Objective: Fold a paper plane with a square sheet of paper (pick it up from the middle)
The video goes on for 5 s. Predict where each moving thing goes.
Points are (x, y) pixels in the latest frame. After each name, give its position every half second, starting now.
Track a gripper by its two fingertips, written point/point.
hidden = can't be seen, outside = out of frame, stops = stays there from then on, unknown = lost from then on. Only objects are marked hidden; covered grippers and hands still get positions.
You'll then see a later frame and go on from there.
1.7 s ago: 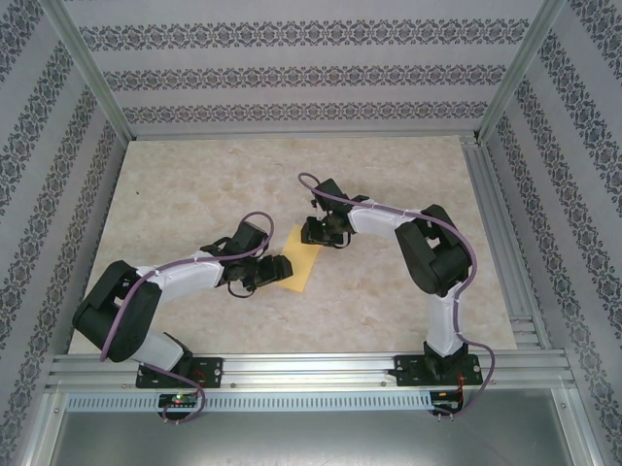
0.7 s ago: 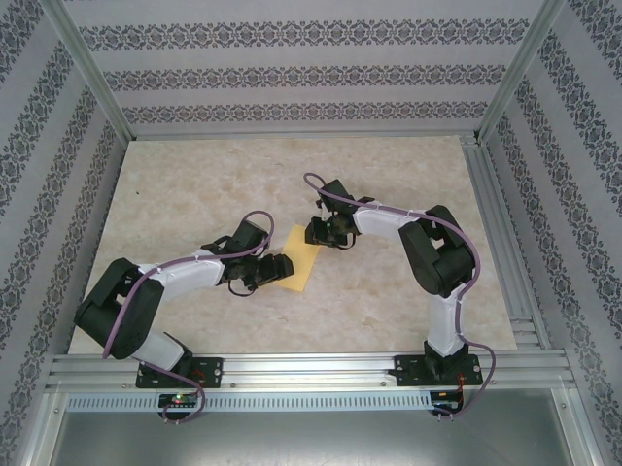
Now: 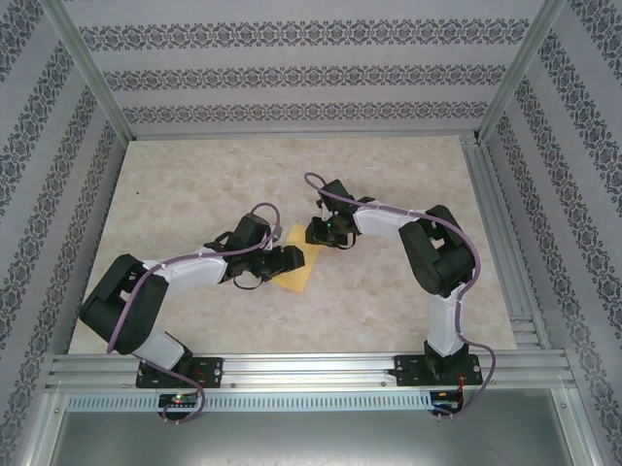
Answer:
robot's left gripper: (287, 272)/(304, 264) (288, 269)/(306, 261) (291, 269)/(303, 264) (296, 266)/(307, 261) (298, 264)/(301, 262) (298, 264)/(300, 263) (298, 264)/(300, 263) (298, 266)/(301, 265) (298, 266)/(301, 265) (305, 270)/(309, 268) (301, 274)/(304, 273)
robot's right gripper: (309, 242)/(316, 243) (309, 242)/(316, 243) (309, 242)/(316, 243) (309, 241)/(316, 243) (306, 245)/(316, 247) (303, 261)/(313, 263) (306, 262)/(307, 263) stops

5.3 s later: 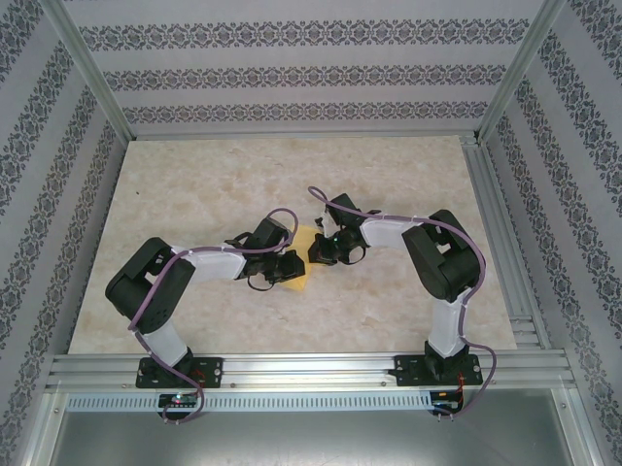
robot's right gripper: (309, 262)/(310, 263) (307, 260)/(312, 261) (307, 257)/(309, 258) (307, 266)/(309, 266) (309, 265)/(310, 265) (309, 265)/(310, 265) (309, 258)/(311, 258) (300, 275)/(302, 275) (304, 283)/(306, 283) stops

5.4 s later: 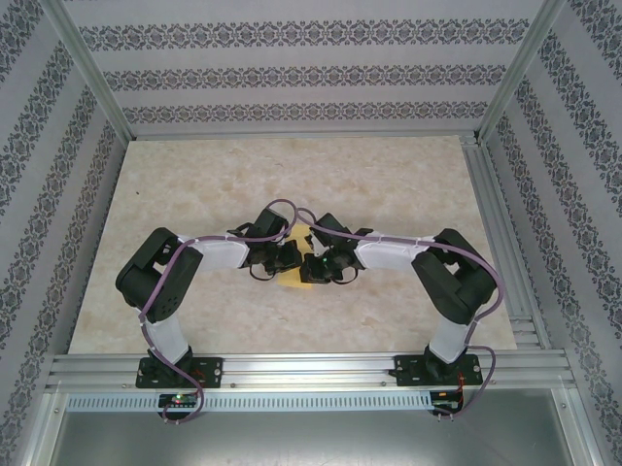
robot's left gripper: (299, 265)/(300, 265) (297, 263)/(299, 262) (289, 257)/(291, 256) (277, 240)/(280, 238) (298, 268)/(300, 268) (300, 268)/(302, 268) (284, 246)/(287, 245) (263, 243)/(278, 236) (278, 257)/(290, 252) (287, 268)/(297, 263) (292, 264)/(300, 260)
robot's right gripper: (302, 281)/(305, 281) (306, 284)/(308, 284) (306, 284)/(308, 285) (306, 284)/(308, 284) (308, 283)/(309, 283) (308, 284)/(310, 284) (308, 283)/(311, 284) (302, 245)/(312, 247) (307, 251)/(314, 252) (312, 259)/(317, 259) (313, 259)/(317, 259)

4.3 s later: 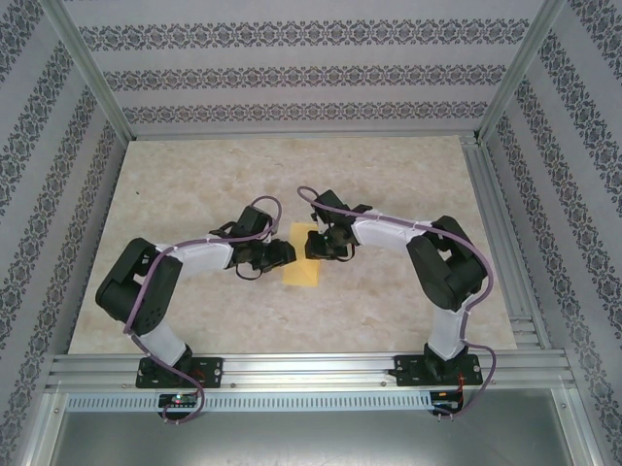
yellow sheet of paper: (302, 254) (303, 254) (304, 253) (304, 252) (303, 252) (302, 250) (293, 236) (263, 220) (262, 219) (280, 229) (291, 236)
robot's left gripper: (284, 264)/(294, 260) (291, 265)/(300, 261) (294, 263)/(302, 259) (296, 260)/(302, 257) (297, 255)/(302, 253) (301, 253)/(301, 252) (283, 232)/(283, 232) (256, 212)/(257, 212) (279, 236)/(279, 236) (294, 245)/(296, 247) (305, 245)/(319, 251)
robot's right gripper: (309, 256)/(315, 257) (313, 259)/(317, 259) (313, 259)/(317, 259) (312, 258)/(316, 259) (312, 257)/(316, 258) (311, 256)/(318, 257) (338, 221)/(361, 228) (358, 222)/(385, 232) (379, 225)/(404, 240) (383, 228)/(408, 244) (379, 231)/(403, 246)

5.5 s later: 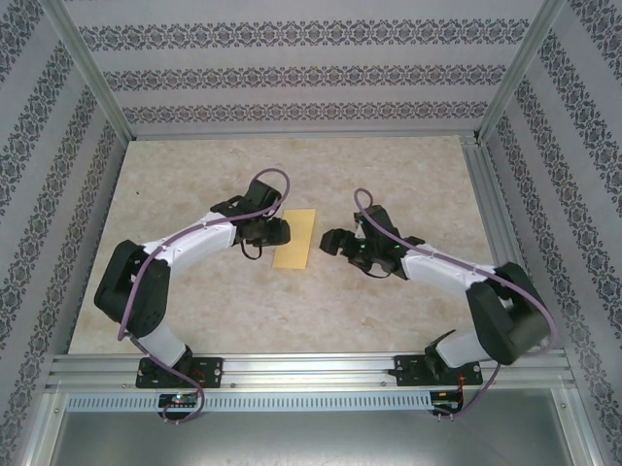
yellow sheet of paper: (294, 239) (297, 239) (300, 245) (302, 253) stops
robot's left gripper: (272, 238)/(286, 237) (282, 256)/(290, 254) (291, 268)/(299, 265) (292, 252)/(300, 249) (289, 259)/(297, 256) (289, 259)/(297, 256) (289, 259)/(297, 256) (292, 249)/(300, 246) stops
robot's right gripper: (323, 245)/(344, 256) (307, 249)/(327, 259) (318, 252)/(338, 262) (317, 262)/(334, 272) (309, 275)/(324, 284) (305, 273)/(316, 281) (312, 276)/(314, 278) (325, 281)/(325, 281) (321, 275)/(326, 278) (320, 273)/(321, 273) (307, 259)/(308, 260)

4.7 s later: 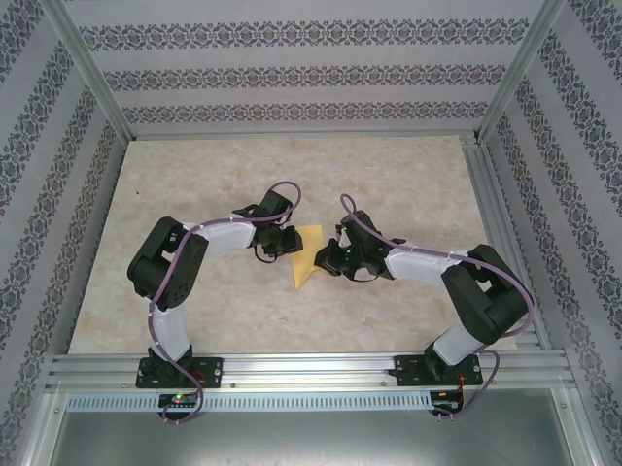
robot's left gripper: (293, 250)/(299, 249) (293, 250)/(299, 249) (293, 250)/(299, 249) (293, 250)/(299, 249) (294, 250)/(299, 249) (294, 250)/(299, 249) (293, 250)/(299, 248) (276, 242)/(284, 238) (289, 254)/(293, 253) (297, 263)/(297, 263) (296, 263)/(297, 262)
robot's right gripper: (314, 265)/(314, 266) (305, 261)/(307, 262) (300, 264)/(303, 266) (299, 262)/(302, 264) (301, 262)/(303, 264) (301, 263)/(304, 265) (300, 263)/(304, 265) (294, 259)/(304, 265) (302, 264)/(304, 265) stops

